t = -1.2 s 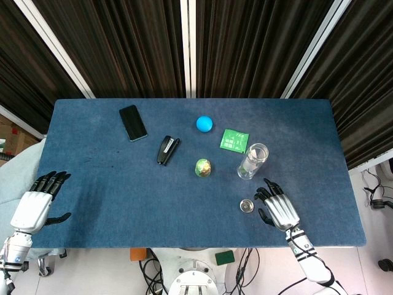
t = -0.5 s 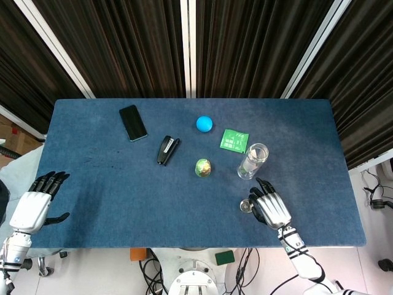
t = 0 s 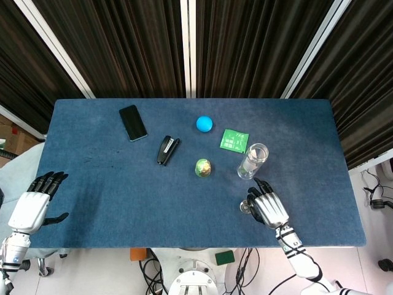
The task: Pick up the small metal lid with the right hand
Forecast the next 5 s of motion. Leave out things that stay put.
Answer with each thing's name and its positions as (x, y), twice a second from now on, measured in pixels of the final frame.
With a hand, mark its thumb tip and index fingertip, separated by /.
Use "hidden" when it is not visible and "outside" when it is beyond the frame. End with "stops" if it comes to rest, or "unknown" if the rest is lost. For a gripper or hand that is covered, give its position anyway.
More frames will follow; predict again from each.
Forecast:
small metal lid: (246, 206) (245, 209) (244, 205) (245, 195) (264, 153) (263, 150) (260, 152) stops
right robot hand: (251, 207)/(248, 200) (249, 208)/(247, 202) (248, 204)/(246, 199) (251, 195)/(249, 189) (269, 153)/(269, 147) (268, 149)/(267, 143) (265, 151)/(265, 145) (263, 151)/(263, 145) (263, 151)/(263, 146) (263, 155)/(262, 136) (264, 162)/(260, 129)

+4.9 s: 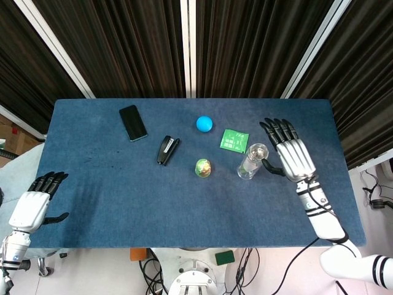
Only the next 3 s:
right robot hand: (263, 160)/(260, 123) (269, 171)/(263, 152) (266, 173)/(261, 154) stops

